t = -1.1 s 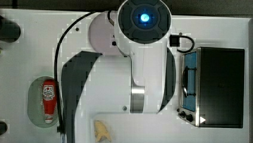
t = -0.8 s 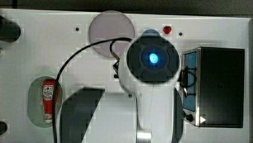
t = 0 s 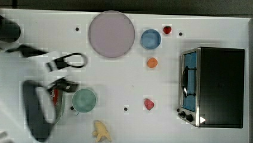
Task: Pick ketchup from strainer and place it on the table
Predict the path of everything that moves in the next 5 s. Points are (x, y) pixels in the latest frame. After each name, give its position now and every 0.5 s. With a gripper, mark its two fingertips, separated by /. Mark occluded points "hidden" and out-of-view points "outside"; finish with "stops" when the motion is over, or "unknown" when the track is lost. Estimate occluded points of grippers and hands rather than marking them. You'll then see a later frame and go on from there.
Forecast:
red ketchup bottle: (50, 100) (50, 100) (50, 100) (50, 100) hidden hidden (39, 100) (44, 93) hidden hidden hidden
gripper: (71, 85)/(46, 77) (35, 98)/(11, 97) (43, 91)/(22, 92) (56, 90)/(38, 90) (59, 92)/(42, 91) (56, 93)/(44, 92) (40, 93)/(25, 90) (41, 86)/(25, 83) (92, 61)/(78, 56) (152, 63)/(141, 56) (155, 74)/(145, 68)

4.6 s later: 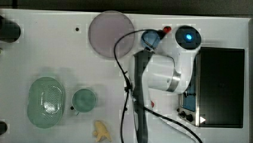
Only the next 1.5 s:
gripper: (159, 67)/(148, 60) (149, 78)/(139, 72) (137, 86)/(123, 79) (145, 77)/(129, 69)

